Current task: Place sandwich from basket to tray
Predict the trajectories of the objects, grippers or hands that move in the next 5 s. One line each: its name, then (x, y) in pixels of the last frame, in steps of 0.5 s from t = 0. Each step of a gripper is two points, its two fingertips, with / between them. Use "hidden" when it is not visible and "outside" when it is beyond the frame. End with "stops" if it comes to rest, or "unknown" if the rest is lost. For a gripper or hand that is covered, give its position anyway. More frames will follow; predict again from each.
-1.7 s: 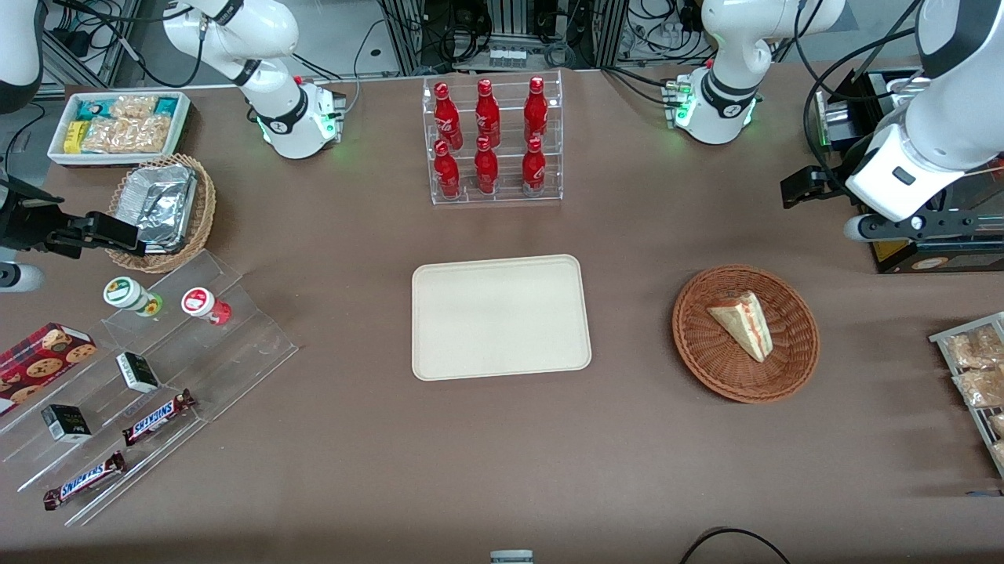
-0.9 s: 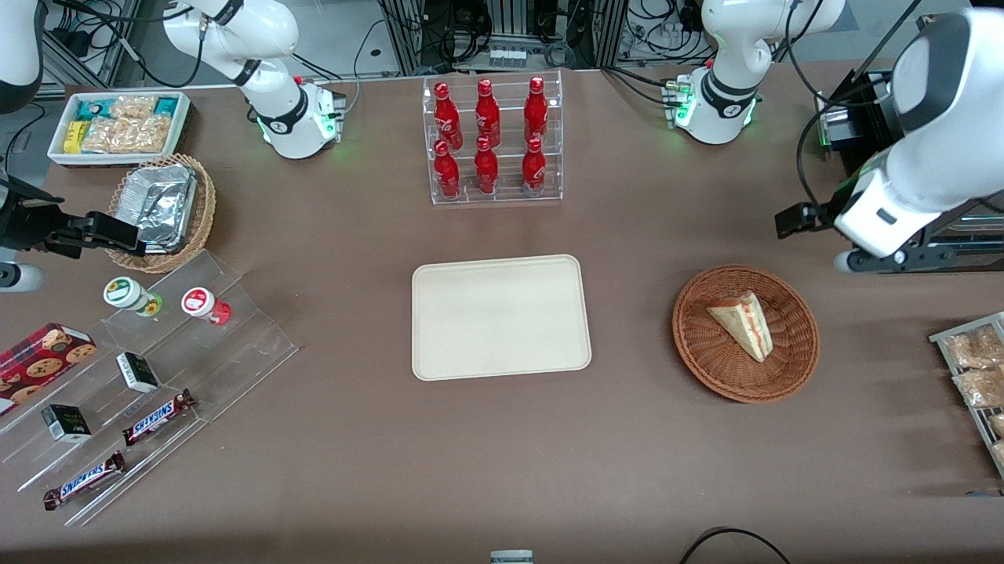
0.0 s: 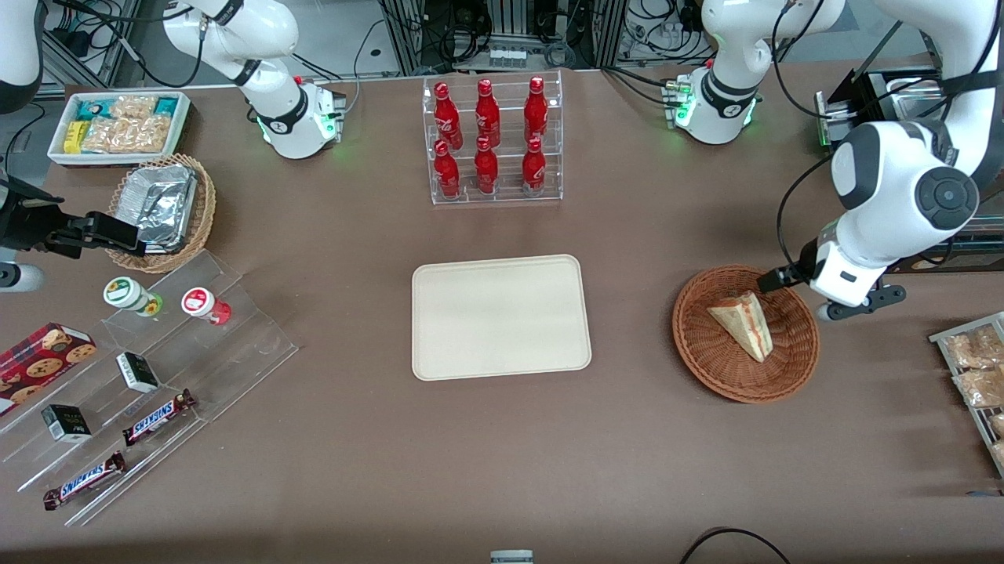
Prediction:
triangular sandwich: (744, 323) (744, 323) (744, 323) (744, 323) (744, 323) (746, 322) (711, 319) (642, 315) (566, 311) (518, 308) (507, 308)
gripper: (764, 288)/(808, 275) (754, 314)/(787, 288) (745, 320)/(774, 292) (732, 322)/(761, 294) (729, 326)/(753, 302) (739, 315)/(748, 306) (719, 308)/(725, 304) (625, 292)/(632, 289) (553, 285)/(560, 283) (508, 278)/(515, 276) (499, 278)/(506, 277)

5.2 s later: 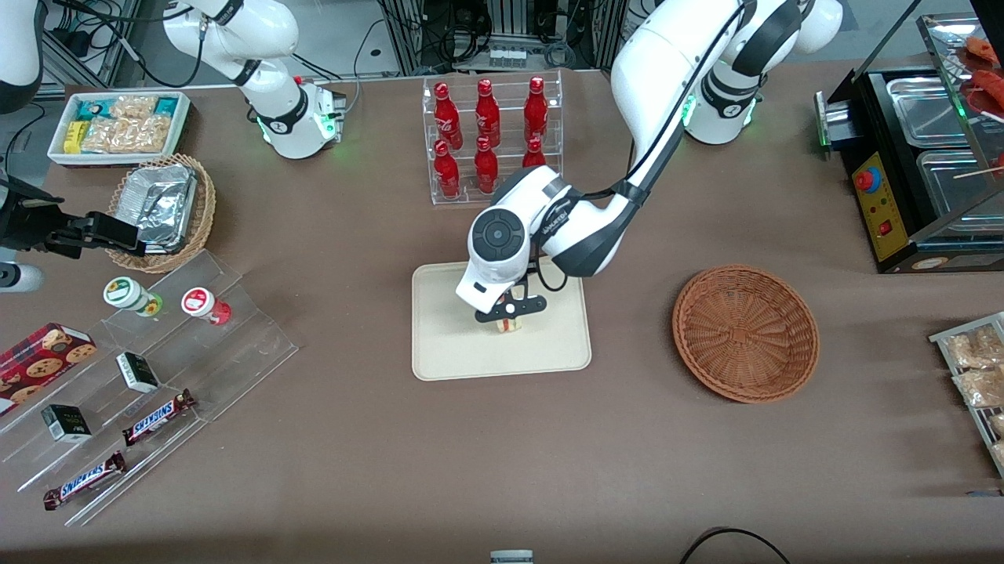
gripper: (500, 281)/(507, 280) (501, 291)/(508, 290) (500, 296)/(506, 294) (497, 302)/(515, 297) (481, 305)/(523, 293) (488, 295)/(534, 288) (562, 311)/(613, 316) (666, 309)/(720, 320) (755, 288)/(813, 300) (799, 270)/(861, 279) (820, 239)/(886, 246)

